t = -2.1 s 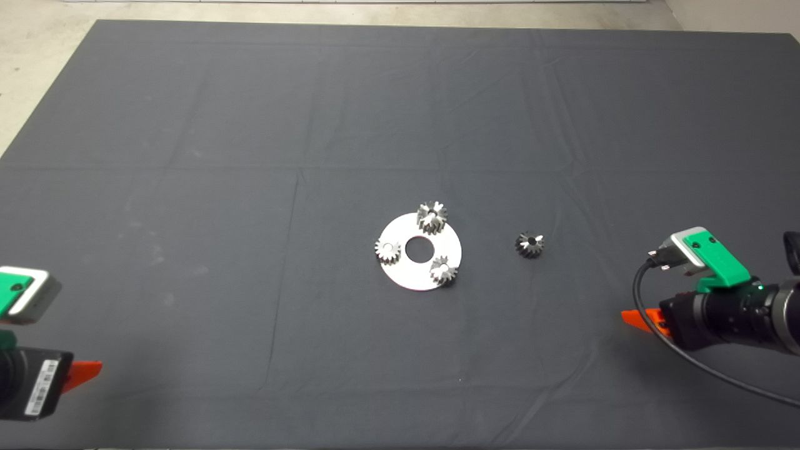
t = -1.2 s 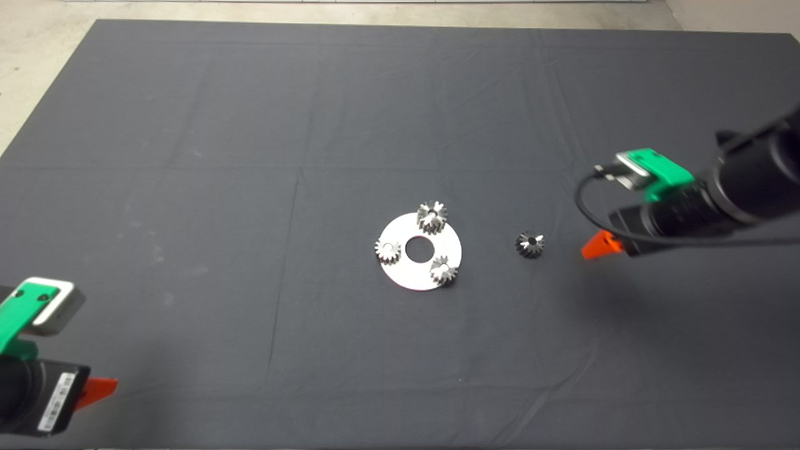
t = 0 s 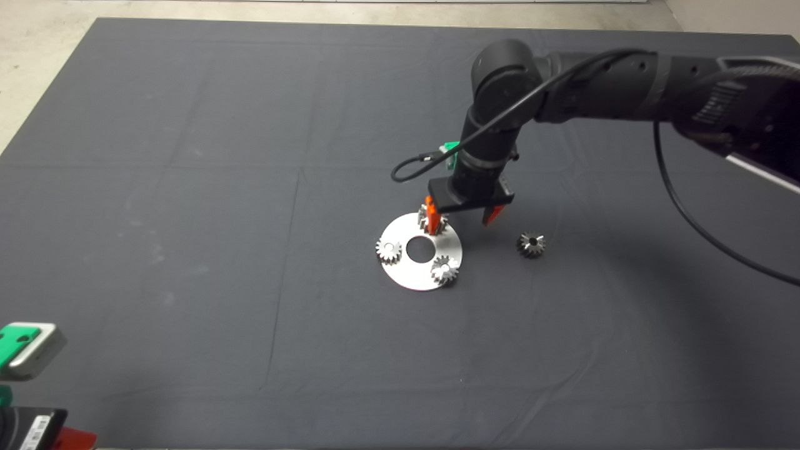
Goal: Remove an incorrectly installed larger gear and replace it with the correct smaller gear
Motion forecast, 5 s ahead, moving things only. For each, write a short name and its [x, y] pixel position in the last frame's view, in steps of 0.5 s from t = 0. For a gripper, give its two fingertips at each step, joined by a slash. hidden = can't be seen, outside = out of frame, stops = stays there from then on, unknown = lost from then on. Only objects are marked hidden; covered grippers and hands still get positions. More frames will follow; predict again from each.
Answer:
robot's right gripper: [437, 231]/[482, 225] [409, 250]/[461, 240] [405, 249]/[458, 239] [423, 225]/[476, 216] [424, 209]/[477, 198] [417, 216]/[468, 204] [411, 221]/[460, 207] [413, 217]/[456, 205] [415, 219]/[451, 210] [415, 219]/[447, 210] [413, 220]/[444, 212]

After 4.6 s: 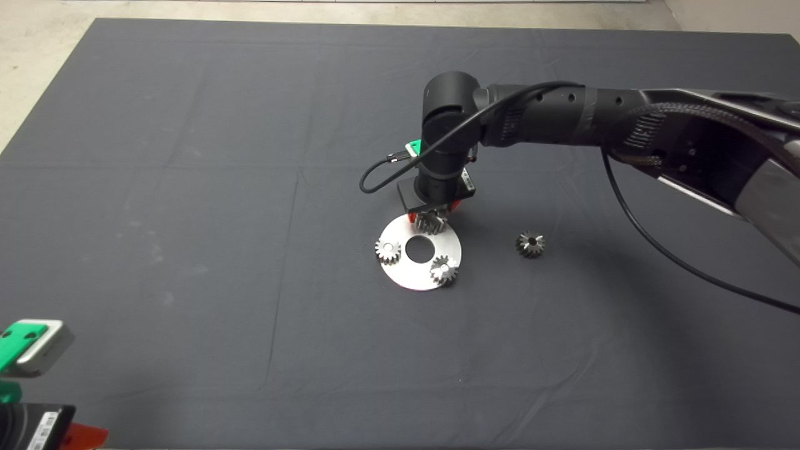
large metal gear: [431, 217] [431, 217] [431, 217] [431, 216] [438, 210] [486, 205] [534, 199] [570, 197] [555, 208] [545, 215] [545, 215]
robot's right gripper: [415, 219]/[447, 210] [414, 220]/[444, 213] [417, 219]/[442, 213] [418, 219]/[442, 213] [418, 199]/[441, 194] [440, 184]/[464, 179] [544, 180]/[569, 179] [563, 197]/[588, 196] [550, 203]/[577, 201] [541, 201]/[573, 198] [530, 208]/[567, 204]

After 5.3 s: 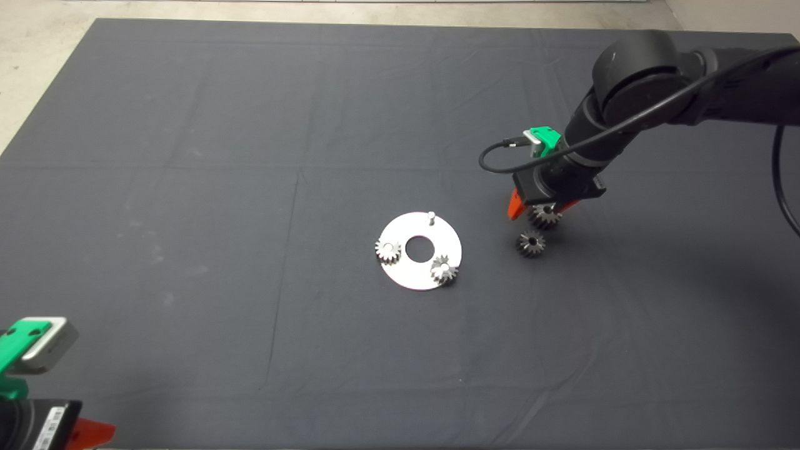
robot's right gripper: [516, 219]/[554, 215] [509, 239]/[549, 236] [508, 248]/[548, 245] [510, 241]/[550, 238] [511, 239]/[550, 236] [510, 241]/[549, 238] [511, 241]/[548, 238] [514, 241]/[545, 238] [510, 245]/[542, 242] stops

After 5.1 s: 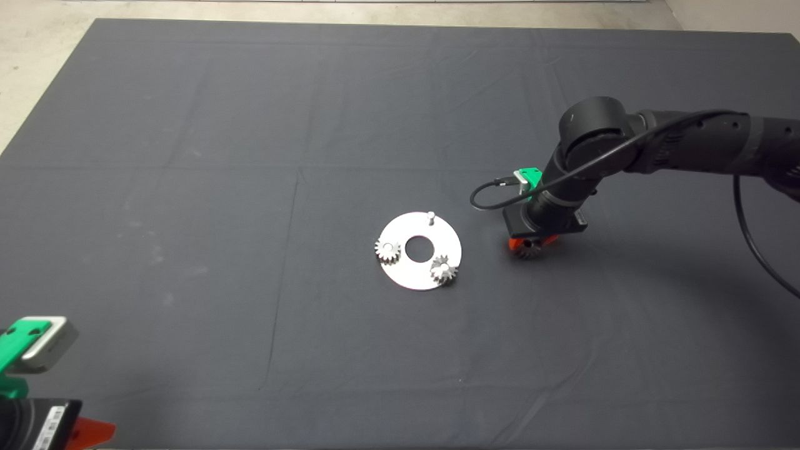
small metal gear: [528, 246] [527, 245] [527, 230] [532, 186] [519, 139] [472, 170] [442, 185] [433, 195] [432, 200] [434, 201] [435, 212]
robot's left gripper: [51, 432]/[107, 430] [51, 432]/[106, 430] [54, 431]/[109, 429] [54, 431]/[109, 429] [73, 432]/[125, 430] [66, 441]/[119, 437] stops
robot's right gripper: [516, 248]/[538, 246] [516, 247]/[537, 246] [517, 247]/[536, 245] [525, 190]/[544, 189] [519, 138]/[541, 135] [450, 162]/[471, 160] [420, 179]/[440, 177] [424, 199]/[443, 197] [425, 198]/[444, 197] [426, 198]/[445, 197] [427, 205]/[445, 204]

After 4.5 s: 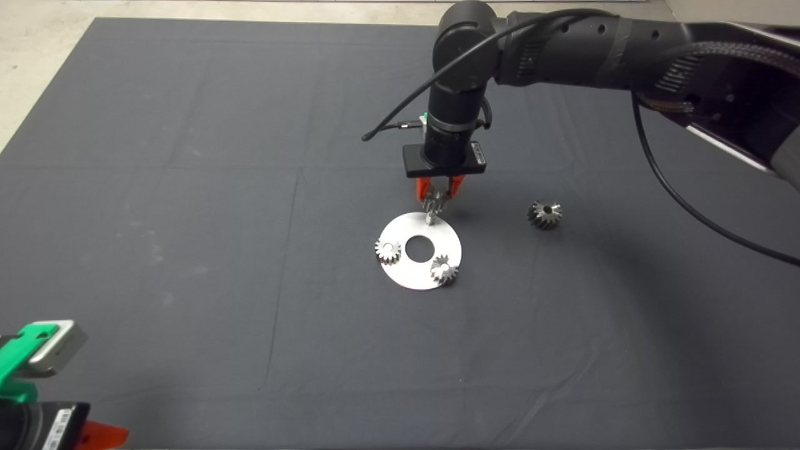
small metal gear: [434, 201] [435, 213] [434, 214] [434, 213] [434, 213] [434, 214] [434, 215] stops
robot's left gripper: [68, 439]/[121, 436] [68, 439]/[121, 435] [67, 438]/[120, 434] [68, 434]/[121, 430] [67, 431]/[120, 426] [68, 427]/[121, 422] stops
robot's right gripper: [427, 198]/[445, 197] [427, 207]/[445, 206] [425, 209]/[443, 207] [426, 207]/[443, 206] [424, 208]/[442, 206] [425, 212]/[443, 210] [426, 212]/[444, 210] [426, 212]/[444, 210] [425, 217]/[443, 216] [424, 221]/[444, 218] [419, 231]/[446, 227]

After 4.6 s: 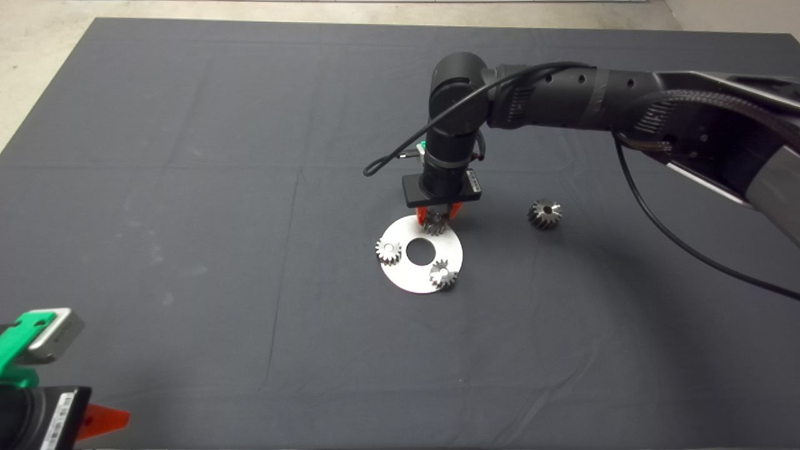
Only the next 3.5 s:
robot's left gripper: [69, 423]/[122, 417] [70, 423]/[122, 418] [63, 425]/[117, 420] [87, 415]/[138, 414] [109, 407]/[157, 410] [102, 414]/[152, 412] [47, 438]/[106, 426] [35, 440]/[95, 430]
robot's right gripper: [423, 223]/[445, 221] [418, 231]/[447, 228] [406, 217]/[446, 209] [441, 223]/[497, 202] [534, 247]/[595, 220] [612, 231]/[678, 217] [642, 252]/[704, 239] [625, 310]/[681, 297]

